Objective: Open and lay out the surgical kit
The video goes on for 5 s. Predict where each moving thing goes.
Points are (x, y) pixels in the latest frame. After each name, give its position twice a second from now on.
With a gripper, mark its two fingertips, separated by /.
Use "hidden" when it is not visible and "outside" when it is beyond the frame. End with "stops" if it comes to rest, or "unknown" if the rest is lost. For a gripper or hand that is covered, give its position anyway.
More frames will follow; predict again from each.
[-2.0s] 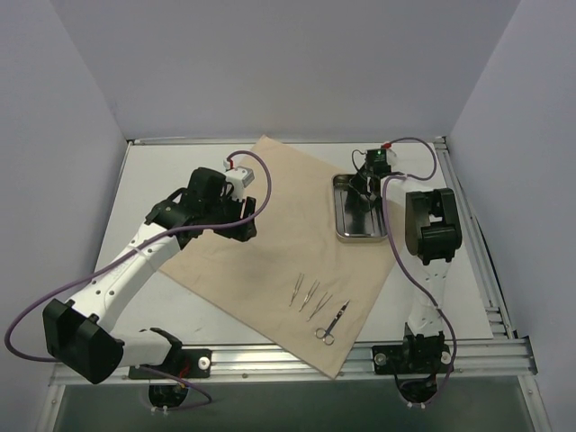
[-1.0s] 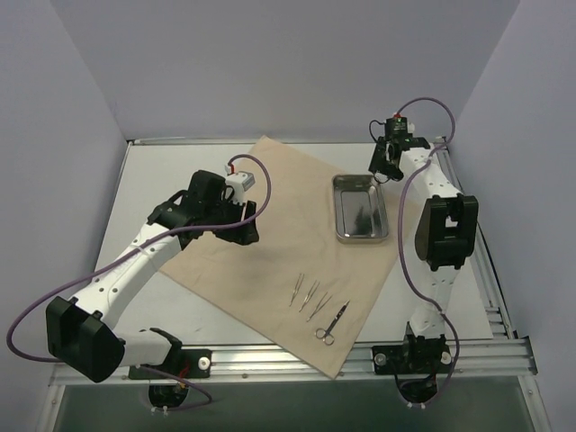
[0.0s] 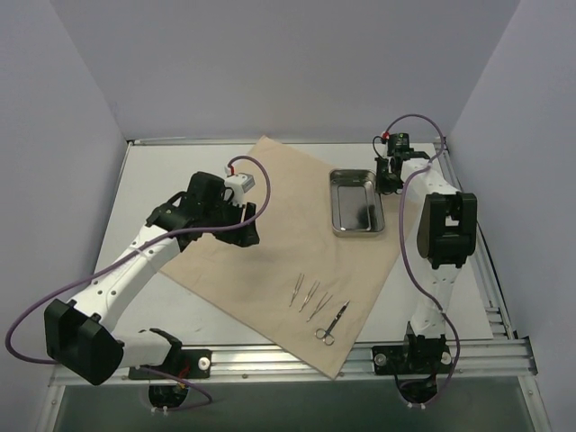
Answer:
right gripper: (376, 190)/(382, 193) (382, 190)/(386, 192) (380, 187)/(385, 190) (375, 200)/(381, 204) (377, 202)/(382, 205) (366, 189)/(375, 190) (355, 179)/(368, 179) (351, 188)/(365, 187) (347, 197)/(361, 196) stops

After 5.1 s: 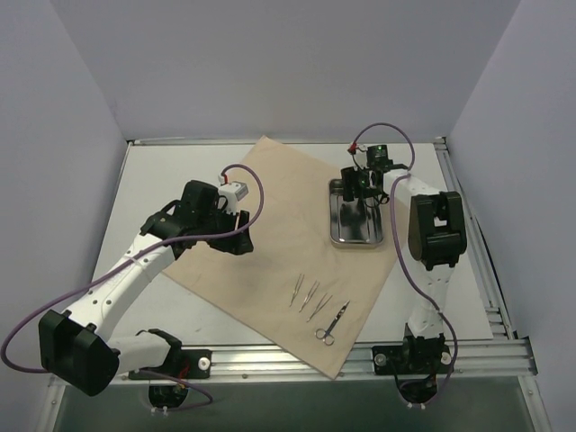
steel tray: (356, 212) (356, 212) (356, 212) (356, 212) (357, 211) (358, 209) (359, 201) (359, 202) (351, 197) (351, 207) (352, 212)
thin metal instrument: (351, 193) (351, 193) (351, 193) (351, 193) (351, 192) (352, 189) (353, 180) (354, 178) (347, 181) (347, 195) (347, 201)
right gripper: (346, 200)/(360, 198) (357, 189)/(370, 189) (373, 182)/(382, 183) (373, 193)/(381, 196) (374, 197)/(380, 199) (376, 193)/(382, 196) (380, 187)/(385, 190) (379, 188)/(384, 191) (370, 185)/(375, 187) (369, 196)/(375, 199) (368, 200)/(374, 203)

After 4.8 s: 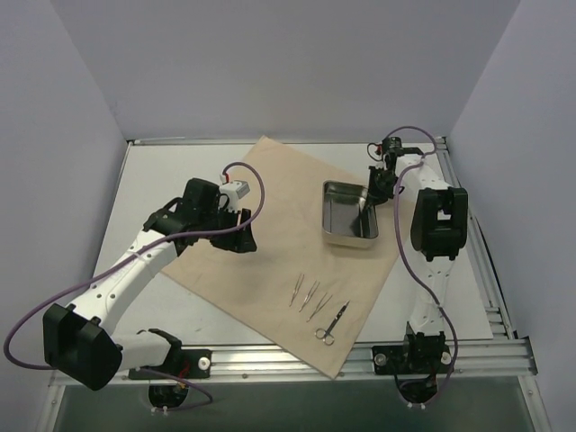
thin metal instrument: (346, 203) (348, 197) (347, 207) (346, 214) (345, 217) (350, 204) (355, 199) (352, 206) (348, 214) stops
right gripper: (366, 203)/(373, 205) (371, 197)/(377, 200) (371, 205)/(377, 208) (371, 210)/(377, 212) (370, 213)/(376, 216) (370, 210)/(377, 213) (375, 201)/(381, 204) (372, 199)/(380, 201) (367, 199)/(378, 200) (367, 193)/(378, 194) (358, 208)/(371, 209)

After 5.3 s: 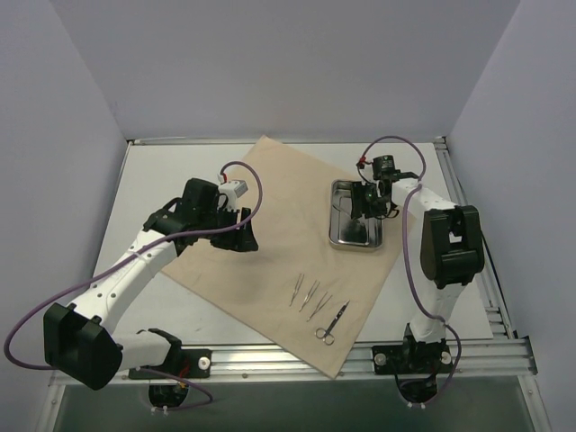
left gripper: (257, 248)/(242, 252) (257, 248)/(242, 252) (257, 248)/(242, 252) (257, 248)/(242, 252) (257, 247)/(242, 252) (257, 247)/(241, 252) (260, 245)/(243, 250) (264, 238)/(247, 243) (278, 226)/(261, 232) (297, 212)/(278, 219) (315, 206)/(297, 217)
right gripper: (353, 217)/(366, 217) (351, 220)/(364, 219) (354, 222)/(364, 222) (355, 223)/(364, 223) (355, 222)/(363, 222) (354, 221)/(362, 221) (348, 223)/(356, 223) (345, 224)/(353, 224) (346, 222)/(354, 223) stops

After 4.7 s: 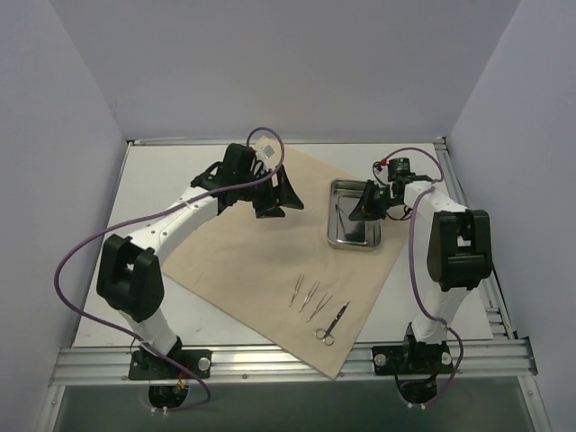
left gripper: (303, 207)/(284, 215) (320, 205)/(303, 217) (337, 203)/(321, 219) (353, 201)/(338, 221) (352, 205)/(338, 223) (351, 209)/(338, 225) (351, 211)/(339, 225) (351, 214)/(340, 225) stops

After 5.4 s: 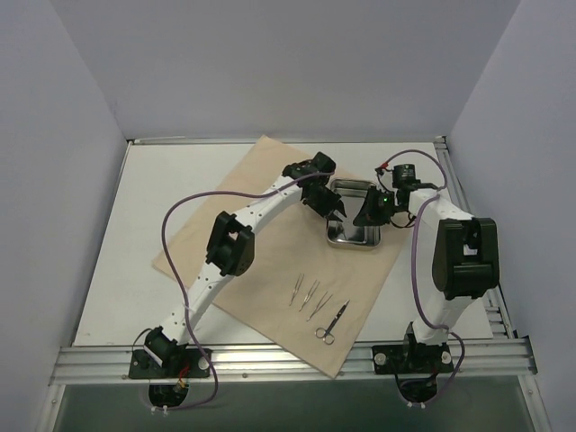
left gripper: (346, 215)/(341, 220) (326, 181)/(318, 189) (276, 170)/(266, 176) (257, 190)/(241, 197) (246, 201)/(229, 209) stops
right gripper: (354, 223)/(361, 226) (342, 210)/(356, 212) (337, 210)/(352, 210) (337, 214)/(350, 215) (334, 214)/(347, 216) (333, 214)/(343, 217) (333, 214)/(340, 217) (334, 214)/(342, 217) (336, 217)/(346, 219) (332, 219)/(347, 222) (335, 227)/(347, 228)

